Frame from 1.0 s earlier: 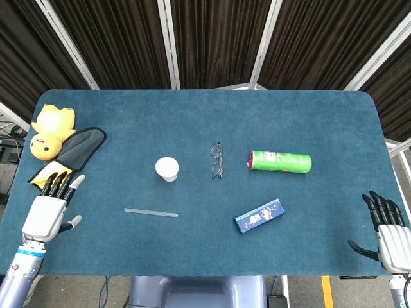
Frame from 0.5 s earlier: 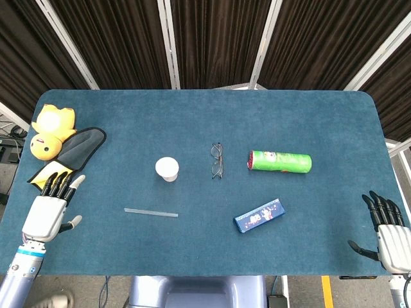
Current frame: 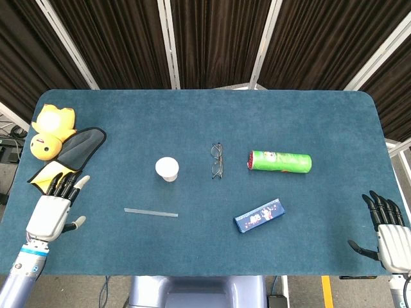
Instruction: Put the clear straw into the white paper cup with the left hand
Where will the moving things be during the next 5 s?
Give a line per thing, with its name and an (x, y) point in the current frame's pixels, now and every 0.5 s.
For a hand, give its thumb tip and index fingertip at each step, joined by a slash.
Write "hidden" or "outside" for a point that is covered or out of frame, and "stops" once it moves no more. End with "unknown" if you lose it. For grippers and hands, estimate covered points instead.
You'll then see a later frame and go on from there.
clear straw: (151, 212) (151, 212) (151, 212) (151, 212) (151, 212) (151, 212) (151, 213) (152, 214) (154, 205) (155, 180) (169, 168)
left robot hand: (84, 218)/(88, 177) (103, 219)/(112, 180) (132, 219)/(136, 199) (148, 216)/(151, 205) (151, 216)/(154, 207) (152, 217)/(155, 209) (153, 218)/(156, 211) (154, 218)/(156, 212) (157, 209)/(159, 204) (162, 184)/(162, 177) (176, 167)/(177, 160)

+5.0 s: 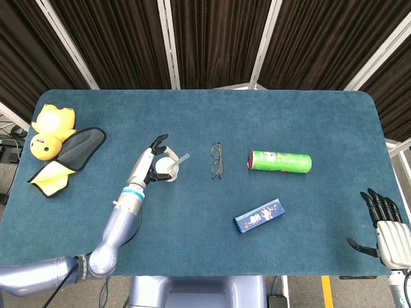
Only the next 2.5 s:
clear straw: (169, 168) (175, 164) (175, 165) (177, 168) stops
left robot hand: (176, 167)/(177, 160) (182, 162)/(182, 156) (178, 165)/(179, 158) (171, 168)/(171, 151) (138, 188)/(143, 159) (106, 210)/(113, 173)

